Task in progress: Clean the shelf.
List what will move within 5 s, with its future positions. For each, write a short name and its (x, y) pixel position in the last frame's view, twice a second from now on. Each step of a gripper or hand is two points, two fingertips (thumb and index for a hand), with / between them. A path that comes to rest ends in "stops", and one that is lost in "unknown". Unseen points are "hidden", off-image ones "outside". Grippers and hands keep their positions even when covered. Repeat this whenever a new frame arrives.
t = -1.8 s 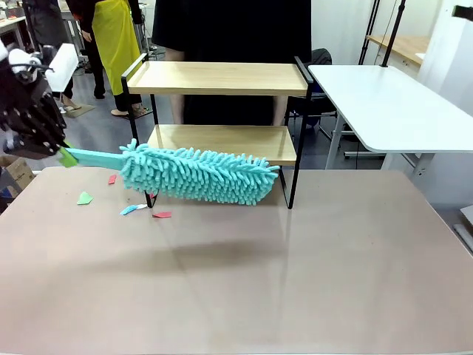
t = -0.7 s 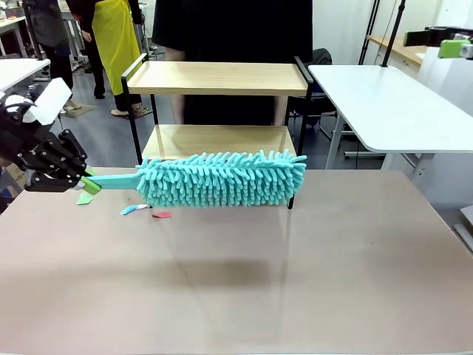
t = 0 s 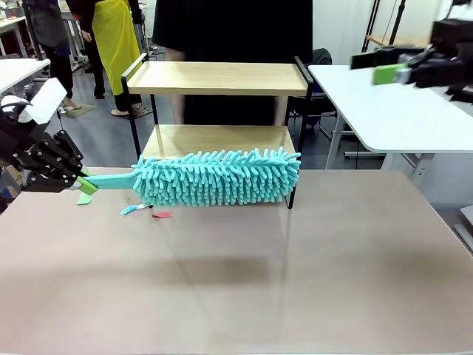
robot's left gripper: (96, 190)/(98, 185) (96, 190)/(98, 185) (97, 190)/(99, 185) (97, 190)/(99, 185) (97, 190)/(99, 185) (96, 190)/(99, 185) (96, 190)/(99, 185) (96, 190)/(98, 185) (96, 190)/(98, 185) (94, 190)/(100, 174) (55, 156)/(68, 124)
robot's right gripper: (341, 68)/(361, 79) (297, 118)/(304, 138) (289, 134)/(292, 158) (282, 144)/(281, 161) (260, 156)/(262, 173) (253, 167)/(256, 185) (246, 173)/(246, 178) stops

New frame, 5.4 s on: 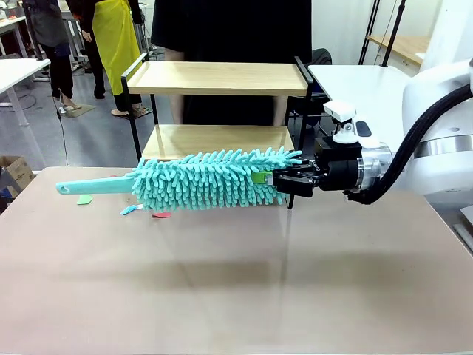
turquoise microfiber duster: (188, 181) (256, 121) (323, 61) (371, 35) (389, 59) (402, 86) (397, 116) stops
person's hand: outside outside outside outside outside outside outside outside (317, 138)/(315, 149) (359, 116)/(346, 130) (364, 96)/(349, 114)
robot's right gripper: (246, 174)/(247, 178) (254, 161)/(255, 164) (348, 57)/(347, 56) (446, 35)/(444, 31) (460, 59)/(455, 56) (424, 94)/(418, 93) (416, 120)/(410, 119) stops

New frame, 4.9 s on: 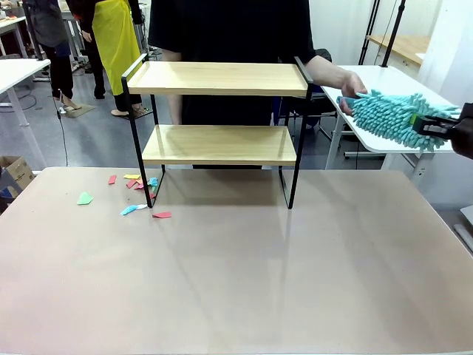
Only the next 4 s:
turquoise microfiber duster: (398, 118) (399, 118) (401, 117) (404, 113) (406, 112) (408, 108) (401, 106) hidden hidden
person's hand: (364, 95)/(348, 114) (362, 97)/(352, 114) (365, 96)/(354, 114) (367, 92)/(358, 111) (369, 92)/(359, 111) (371, 90)/(361, 109) (363, 95)/(355, 111) outside outside
robot's right gripper: (418, 120)/(412, 119) (424, 121)/(407, 119) (431, 122)/(405, 118) outside/(451, 76) outside stops

